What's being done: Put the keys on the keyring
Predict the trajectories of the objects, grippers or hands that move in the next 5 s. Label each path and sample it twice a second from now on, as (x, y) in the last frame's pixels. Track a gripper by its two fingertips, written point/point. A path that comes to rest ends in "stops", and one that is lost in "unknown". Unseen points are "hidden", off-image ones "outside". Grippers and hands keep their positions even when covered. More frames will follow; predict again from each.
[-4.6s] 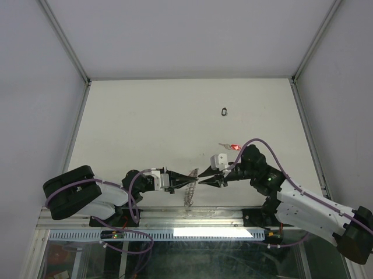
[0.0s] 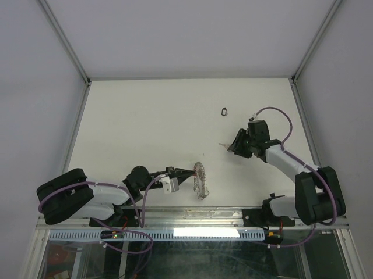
key with red tag: (230, 146) (230, 146) (230, 146) (229, 146) (228, 144) (229, 141) (231, 139) (217, 147) (206, 154) (205, 157) (205, 161)
robot's right gripper: (229, 149)/(234, 151) (231, 146)/(235, 148) (230, 144)/(232, 146) (229, 144)/(231, 146) (230, 145)/(230, 145) (232, 141)/(232, 141) (232, 133)/(232, 133) (217, 143)/(217, 143) (205, 148)/(205, 148) (205, 160)/(205, 160) (204, 171)/(204, 171)

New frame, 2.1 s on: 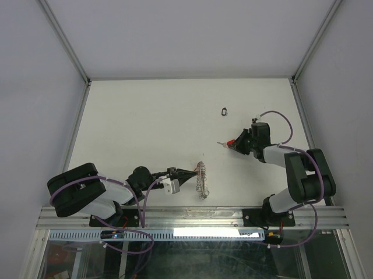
large metal keyring with small loops: (202, 180) (202, 180) (202, 180) (201, 181) (201, 181) (201, 180) (201, 180) (200, 179) (200, 176) (200, 173) (198, 170)
key with red tag: (227, 144) (230, 140) (227, 141) (213, 149) (206, 155) (205, 159) (204, 162) (204, 165) (203, 164) stops
robot's left gripper: (198, 173)/(198, 173) (198, 173)/(198, 173) (198, 172)/(198, 173) (197, 173)/(197, 174) (197, 174)/(197, 175) (195, 178)/(195, 179) (195, 178)/(195, 178) (196, 170)/(196, 171) (196, 165)/(196, 166) (195, 162)/(195, 163) (194, 161)/(194, 162)
robot's right gripper: (230, 145)/(230, 145) (233, 138)/(233, 138) (228, 136)/(228, 136) (211, 149)/(211, 149) (205, 148)/(205, 148) (205, 163)/(205, 163) (203, 172)/(203, 172) (203, 162)/(203, 162) (203, 160)/(203, 160) (205, 160)/(205, 160) (203, 156)/(203, 156)

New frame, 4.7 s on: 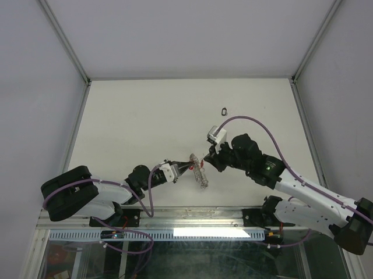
large metal keyring with small loops: (199, 171) (197, 169) (195, 166) (194, 165) (194, 165) stops
key with red tag: (202, 162) (201, 161) (200, 160) (199, 159) (196, 157) stops
robot's left gripper: (194, 162)/(195, 163) (193, 159)/(193, 159) (190, 155)/(190, 156) (190, 154)/(190, 154) stops
robot's right gripper: (204, 158)/(204, 158) (202, 153)/(202, 153) (202, 154)/(202, 154) (199, 154)/(199, 154) (194, 152)/(194, 152) (192, 147)/(192, 147) (201, 152)/(201, 152) (199, 152)/(199, 152) (195, 149)/(195, 149) stops

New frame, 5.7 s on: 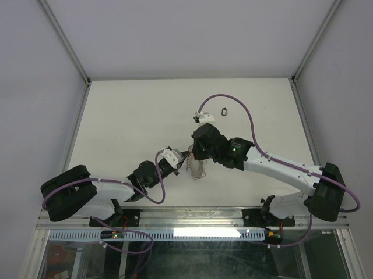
key with red tag: (194, 156) (194, 156) (194, 156) (193, 156) (193, 156) (192, 156) hidden hidden (197, 157) (200, 156) (202, 157)
robot's left gripper: (189, 152)/(190, 152) (189, 152)/(190, 153) (189, 152)/(190, 153) (189, 152)/(190, 153) (189, 152)/(190, 153) (189, 153)/(190, 153) (190, 154)/(191, 154) (191, 154)/(192, 155) (191, 154)/(192, 155) (190, 156)/(190, 157) (192, 164)/(192, 165)
robot's right gripper: (193, 150)/(193, 150) (192, 150)/(192, 150) (194, 152)/(194, 152) (194, 152)/(194, 152) (193, 152)/(193, 152) (192, 151)/(192, 151) (190, 150)/(190, 150) (191, 149)/(191, 149) (197, 152)/(197, 152) (208, 148)/(208, 148) (204, 158)/(204, 158)

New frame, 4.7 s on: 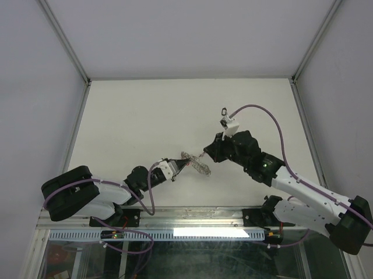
large metal keyring with small loops: (196, 164) (195, 171) (195, 170) (186, 171) (182, 171) stops
key with black tag: (224, 112) (224, 112) (224, 112) (224, 112) (224, 112) (224, 112) (224, 112) hidden hidden (220, 122) (219, 148)
robot's left gripper: (191, 159)/(191, 160) (193, 167)/(193, 167) (191, 164)/(191, 165) (182, 159)/(182, 159) (179, 161)/(180, 161) (181, 160)/(181, 161) stops
robot's right gripper: (204, 149)/(204, 149) (204, 159)/(204, 159) (211, 144)/(216, 142) (222, 142)/(230, 142) (224, 124)/(232, 125) (224, 111)/(231, 112) (221, 110)/(227, 111) (224, 113)/(227, 114) (225, 113)/(225, 113) (220, 125)/(220, 125) (224, 152)/(224, 152)

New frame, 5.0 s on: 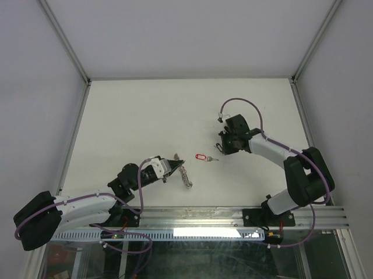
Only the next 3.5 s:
robot's left gripper: (183, 161)/(184, 161) (184, 161)/(184, 162) (184, 161)/(184, 162) (184, 161)/(184, 162) (184, 161)/(185, 162) (187, 161)/(187, 161) (191, 159)/(191, 160) (192, 158)/(192, 159)
robot's right gripper: (223, 151)/(223, 151) (221, 155)/(226, 153) (226, 151)/(232, 151) (225, 153)/(228, 152) (225, 152)/(226, 152) (226, 145)/(226, 145) (220, 141)/(220, 141) (221, 149)/(221, 149)

